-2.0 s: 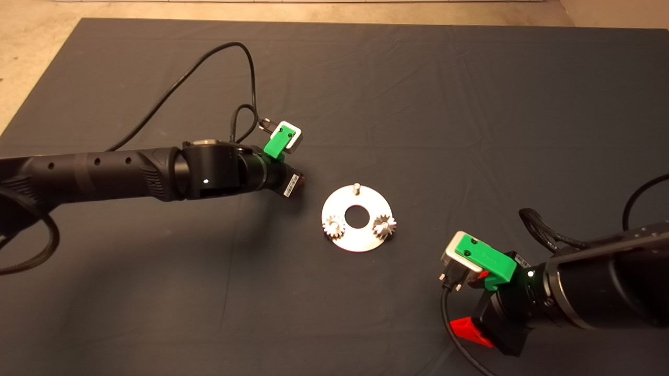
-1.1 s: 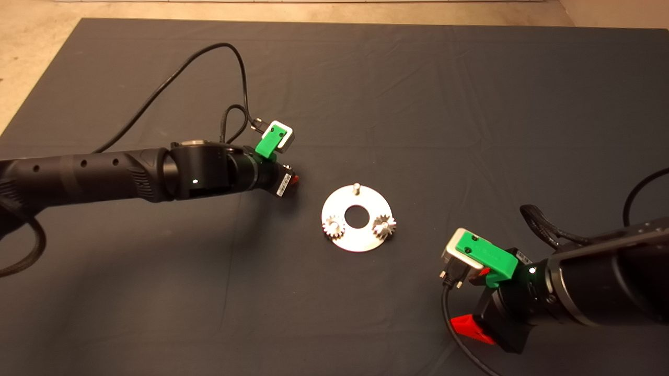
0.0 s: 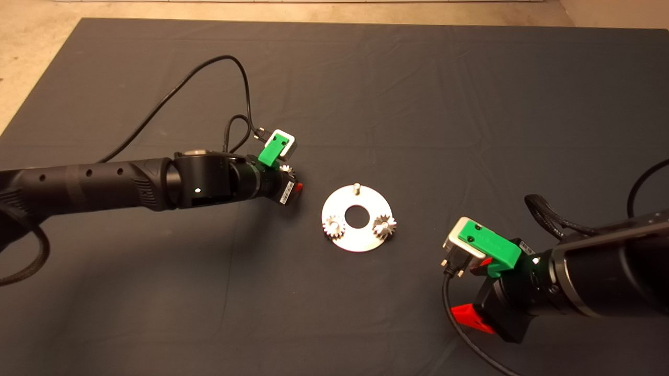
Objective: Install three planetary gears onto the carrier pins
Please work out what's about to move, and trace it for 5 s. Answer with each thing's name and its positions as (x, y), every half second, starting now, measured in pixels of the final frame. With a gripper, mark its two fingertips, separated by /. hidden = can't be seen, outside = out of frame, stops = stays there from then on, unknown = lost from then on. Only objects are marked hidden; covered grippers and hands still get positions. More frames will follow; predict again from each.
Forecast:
small silver gear: (286, 172) (286, 172) (286, 172) (288, 172) (290, 173) (291, 174) (296, 175) hidden (293, 174) (301, 174) (309, 173)
robot's left gripper: (278, 175)/(297, 185) (281, 173)/(297, 181) (280, 173)/(294, 180) (281, 173)/(293, 180) (282, 174)/(293, 179) (287, 175)/(296, 180) (293, 176)/(302, 181) (286, 179)/(294, 185) (284, 177)/(291, 183) (295, 171)/(302, 178) (302, 169)/(310, 176)
robot's right gripper: (451, 311)/(472, 276) (451, 310)/(473, 275) (451, 309)/(473, 274) (451, 309)/(473, 274) (451, 308)/(473, 273) (474, 289)/(499, 259) (479, 283)/(503, 252) (481, 280)/(503, 247) (481, 279)/(503, 246) (484, 292)/(506, 260) (484, 308)/(505, 275)

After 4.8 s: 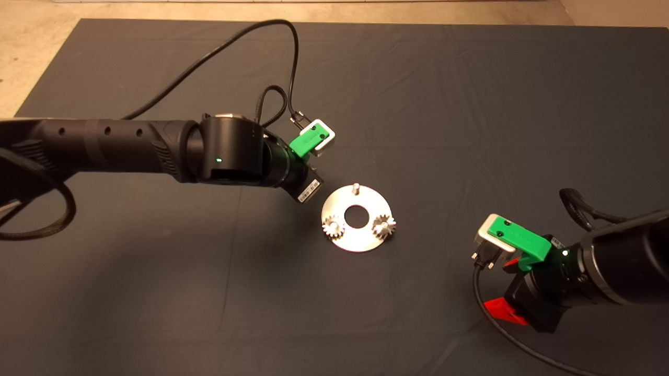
small silver gear: (309, 173) hidden hidden (339, 160) (360, 154) (363, 156) (365, 161) (366, 174) (367, 181) stops
robot's left gripper: (302, 171)/(310, 178) (306, 165)/(315, 171) (313, 164)/(322, 170) (337, 168)/(346, 174) (358, 156)/(367, 161) (361, 161)/(370, 166) (361, 164)/(370, 169) (361, 171)/(370, 176) (363, 183)/(371, 189) stops
robot's right gripper: (484, 306)/(505, 273) (485, 311)/(505, 278) (489, 315)/(509, 281) (491, 320)/(511, 286) (493, 321)/(513, 287) (495, 320)/(516, 287) (507, 322)/(530, 291) (536, 332)/(563, 306) (549, 337)/(577, 313) stops

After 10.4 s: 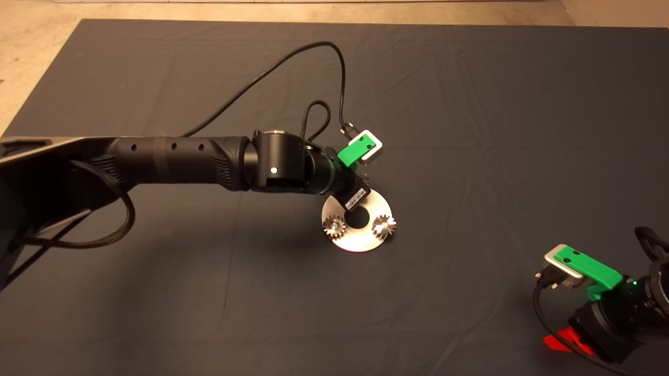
small silver gear: (363, 184) (365, 183) (368, 183) (368, 183) (368, 183) (369, 184) (375, 187) stops
robot's left gripper: (356, 180)/(363, 187) (361, 180)/(368, 187) (362, 180)/(369, 187) (362, 180)/(369, 187) (363, 182)/(370, 189) (364, 184)/(371, 191) (369, 185)/(376, 192) (371, 190)/(378, 197) stops

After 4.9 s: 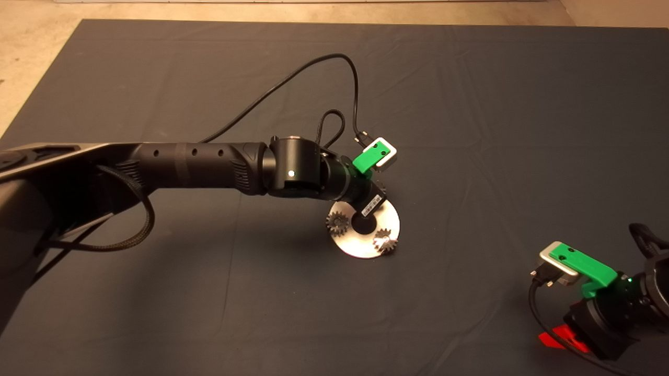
robot's left gripper: (372, 191)/(379, 198) (370, 190)/(381, 200) (368, 192)/(384, 207) (362, 189)/(383, 209) (347, 173)/(369, 195) (330, 188)/(351, 212) (318, 194)/(340, 218) (296, 177)/(323, 197) (262, 195)/(290, 216) (206, 250)/(234, 280) (157, 321)/(197, 350)
robot's right gripper: (546, 339)/(574, 314) (544, 339)/(571, 313) (544, 339)/(571, 313) (544, 338)/(570, 313) (534, 339)/(559, 312) (519, 346)/(540, 314) (506, 355)/(524, 319) (511, 355)/(529, 319) (519, 357)/(536, 320) outside/(497, 329) outside/(497, 335)

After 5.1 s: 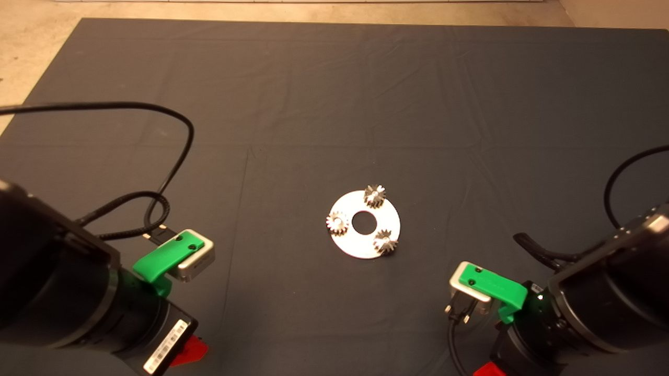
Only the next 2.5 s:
robot's left gripper: (156, 323)/(198, 350) (185, 307)/(229, 329) (203, 320)/(246, 344) (208, 326)/(251, 348) (224, 324)/(267, 342) (239, 320)/(280, 336)
robot's right gripper: outside/(501, 335) (526, 355)/(557, 329) (517, 374)/(546, 345) outside/(542, 355) (507, 357)/(542, 345) (514, 322)/(548, 310)

